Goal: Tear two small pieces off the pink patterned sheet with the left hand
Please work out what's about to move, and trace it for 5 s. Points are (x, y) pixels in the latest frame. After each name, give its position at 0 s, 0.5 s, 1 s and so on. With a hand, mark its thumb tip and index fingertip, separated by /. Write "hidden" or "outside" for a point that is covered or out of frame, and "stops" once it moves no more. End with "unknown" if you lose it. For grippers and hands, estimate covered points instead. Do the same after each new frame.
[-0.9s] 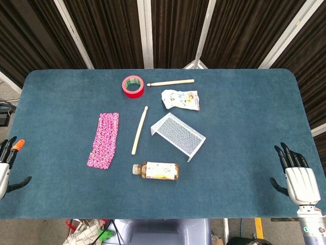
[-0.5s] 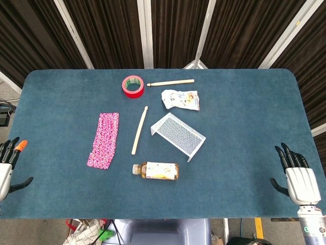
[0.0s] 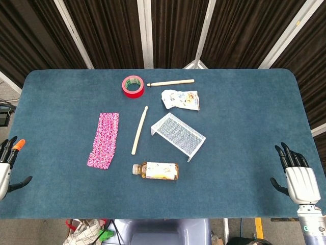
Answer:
pink patterned card: (99, 161) (99, 161) (99, 161) (99, 161) (99, 161) (99, 161) (99, 161) (99, 161) (98, 164) (96, 166) (96, 173)
left robot hand: (32, 177)/(24, 140) (34, 177)/(26, 141) (36, 177)/(31, 141) (49, 172)/(52, 144) (68, 170)/(78, 151) (78, 173)/(88, 159) (86, 171)/(96, 158) (90, 171)/(99, 159) (90, 174)/(100, 162) (86, 179)/(96, 165) (85, 185)/(96, 172)
right robot hand: (271, 178)/(276, 145) (272, 176)/(277, 145) (274, 174)/(281, 143) (274, 173)/(281, 143) (274, 174)/(280, 144) (274, 174)/(281, 144) (276, 174)/(283, 144) stops

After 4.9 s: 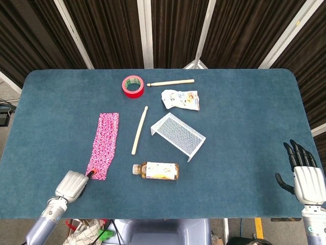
pink patterned card: (96, 172) (96, 178) stops
pink patterned card: (100, 160) (100, 160) (100, 160) (100, 160) (100, 161) (100, 162) (94, 161) (83, 160) (74, 161) stops
left robot hand: (86, 184)/(96, 171) (85, 190)/(95, 177) (87, 186)/(97, 171) (88, 177)/(98, 163) (90, 171)/(99, 158) (91, 173)/(100, 160) (85, 172)/(94, 159) (74, 172)/(83, 159) (66, 172)/(74, 158) (62, 177)/(69, 155) (49, 183)/(53, 154)

